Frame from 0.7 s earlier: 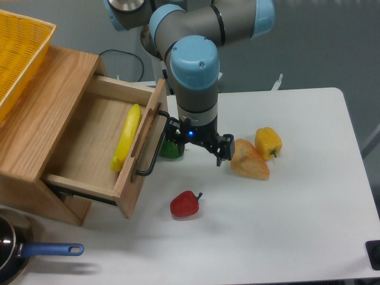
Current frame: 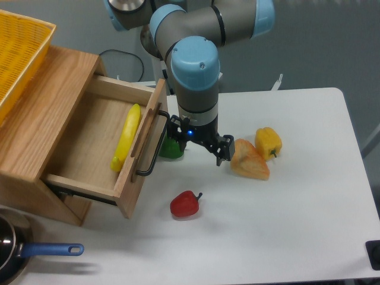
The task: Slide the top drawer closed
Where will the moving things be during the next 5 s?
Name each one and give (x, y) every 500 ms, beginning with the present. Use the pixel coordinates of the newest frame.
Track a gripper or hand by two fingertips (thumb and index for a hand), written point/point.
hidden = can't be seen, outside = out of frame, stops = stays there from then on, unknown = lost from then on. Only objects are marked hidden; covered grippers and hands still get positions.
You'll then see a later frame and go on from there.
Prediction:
wooden drawer with black handle: (107, 142) (107, 142) (107, 142) (106, 142) (103, 141) (98, 140) (89, 138) (79, 135) (68, 133) (56, 130) (47, 127)
yellow banana: (126, 137) (126, 137) (126, 137) (125, 137) (122, 136) (118, 135) (110, 133) (101, 131) (90, 128) (79, 126) hidden
gripper: (219, 162)/(186, 149) (211, 158)/(178, 144) (210, 157)/(176, 143) (202, 157)/(169, 143) (198, 154)/(165, 140) (194, 152)/(161, 138) (184, 154)/(151, 139) (173, 154)/(140, 139) (163, 152)/(130, 137) (149, 152)/(117, 135) (140, 151)/(108, 134)

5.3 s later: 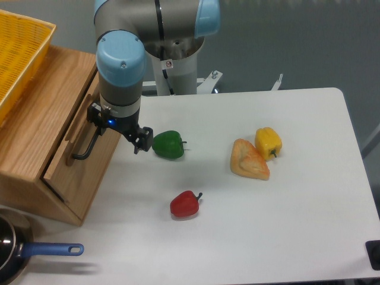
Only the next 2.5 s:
human hand: outside outside outside outside (67, 219)/(72, 197) (72, 188)/(73, 164)
gripper: (136, 150)/(104, 133) (131, 149)/(99, 132) (141, 153)/(109, 137) (196, 161)/(166, 142) (229, 158)/(204, 134) (262, 144)/(239, 118)

